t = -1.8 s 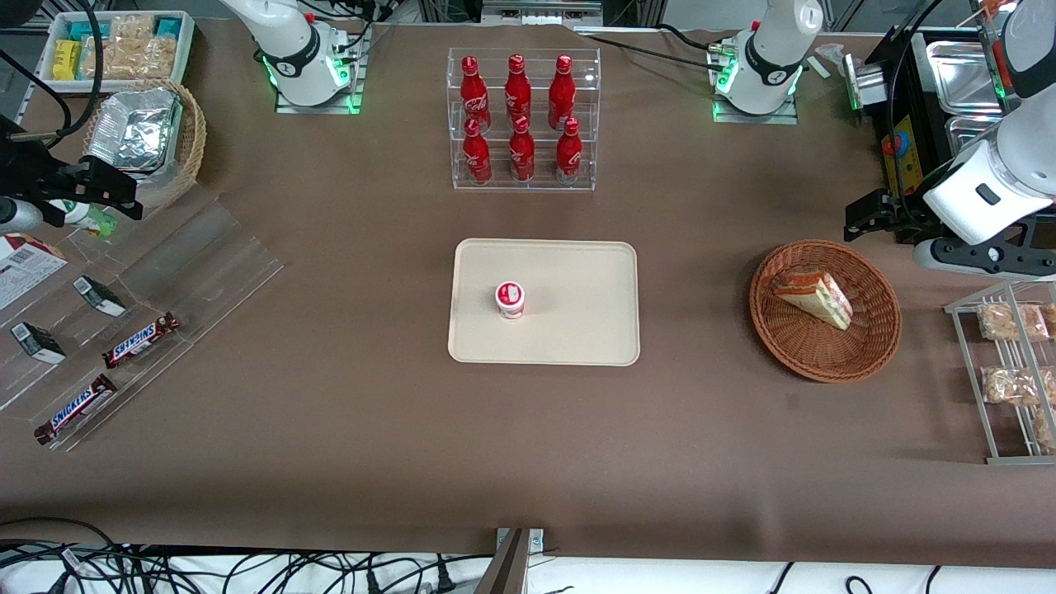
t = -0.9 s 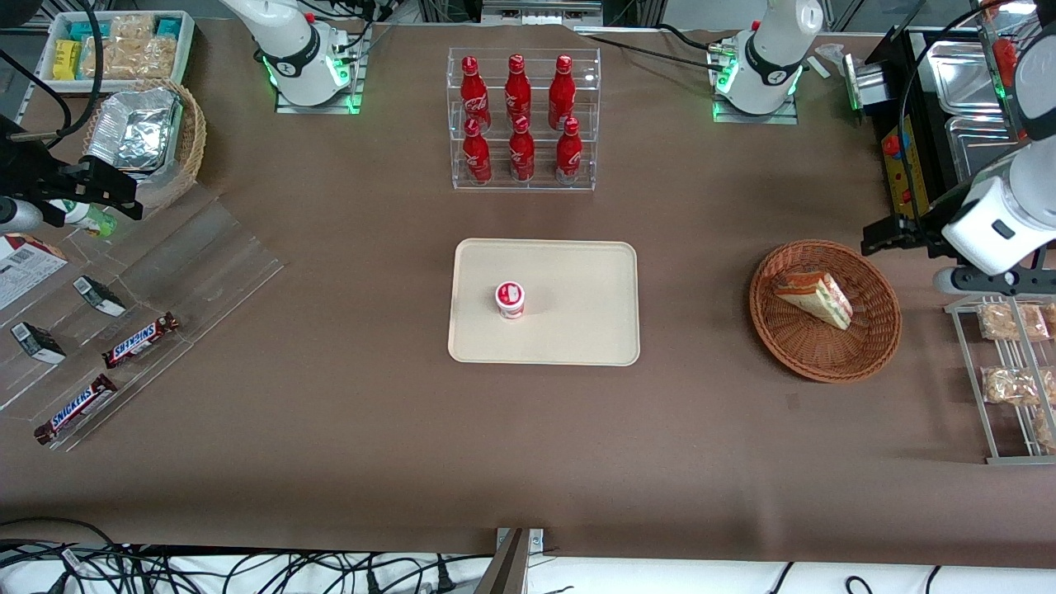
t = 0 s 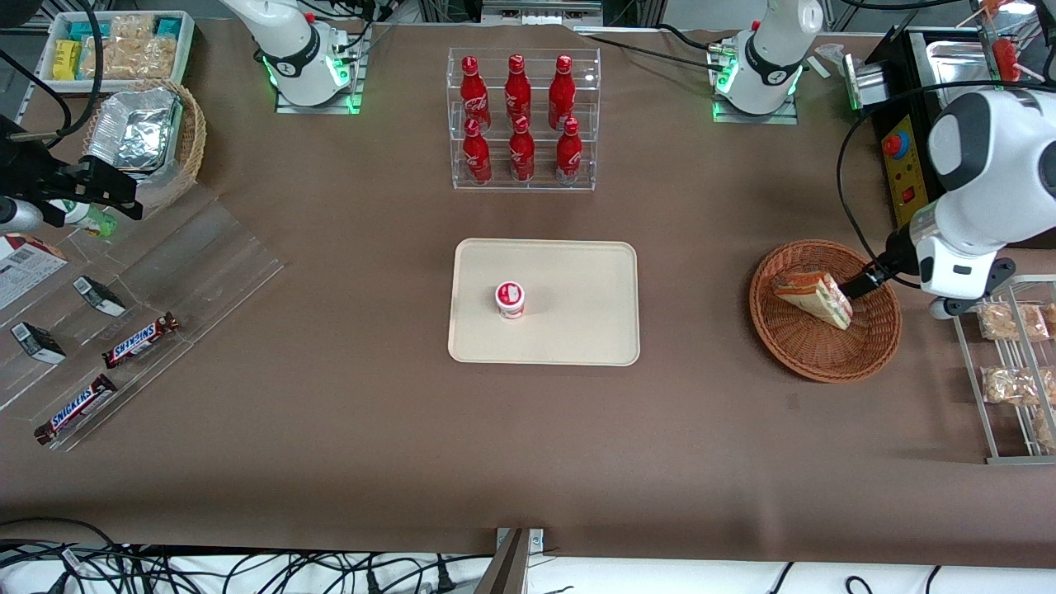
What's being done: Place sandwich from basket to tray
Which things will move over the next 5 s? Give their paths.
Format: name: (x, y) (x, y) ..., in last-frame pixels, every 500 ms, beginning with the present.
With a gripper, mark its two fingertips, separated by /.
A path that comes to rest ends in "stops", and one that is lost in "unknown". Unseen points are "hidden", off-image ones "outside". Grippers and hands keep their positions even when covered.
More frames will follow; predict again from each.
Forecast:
wrapped triangular sandwich: (817, 297) (817, 297) (817, 297) (817, 297) (817, 297) (831, 293) (851, 287) (868, 280) (855, 262) (791, 251) (719, 258)
gripper: (844, 291)/(881, 262) (832, 296)/(860, 262) (817, 303)/(841, 270) (805, 308)/(826, 275) (804, 304)/(819, 282) (817, 295)/(822, 288) (838, 284)/(843, 277) (859, 273)/(864, 267) (861, 251)/(868, 246) (788, 236)/(798, 236) (696, 215)/(705, 217)

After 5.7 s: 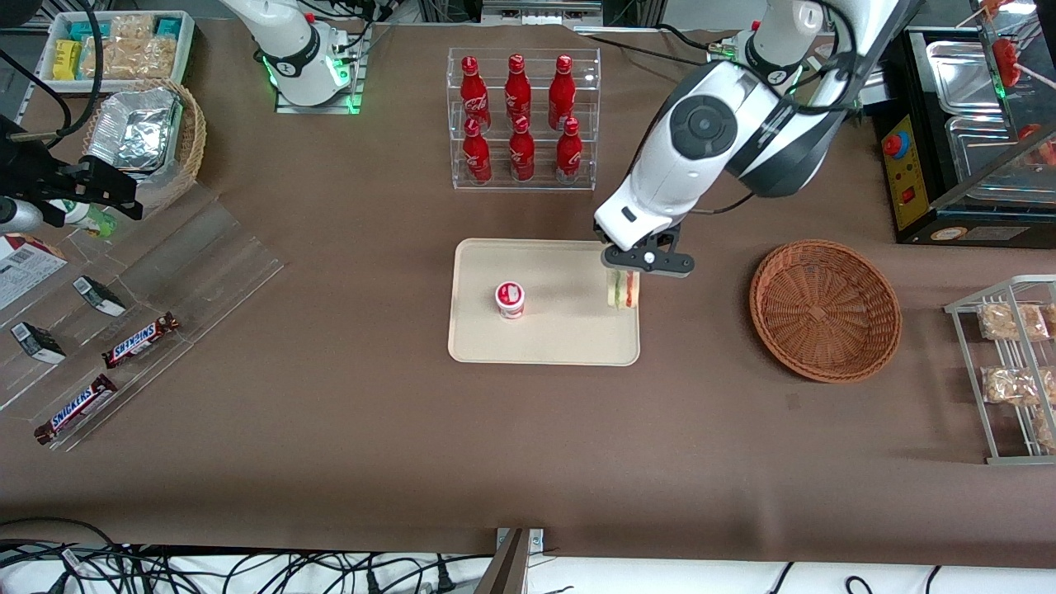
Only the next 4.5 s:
wrapped triangular sandwich: (622, 274) (602, 288) (594, 294) stops
gripper: (618, 249)/(626, 250) (594, 271)/(601, 271) (591, 278)/(598, 278) (588, 278)/(597, 279) (573, 274)/(605, 278) (578, 288)/(624, 288) (626, 304)/(678, 293) (699, 309)/(753, 291) (737, 302)/(794, 286) (822, 259)/(886, 251)

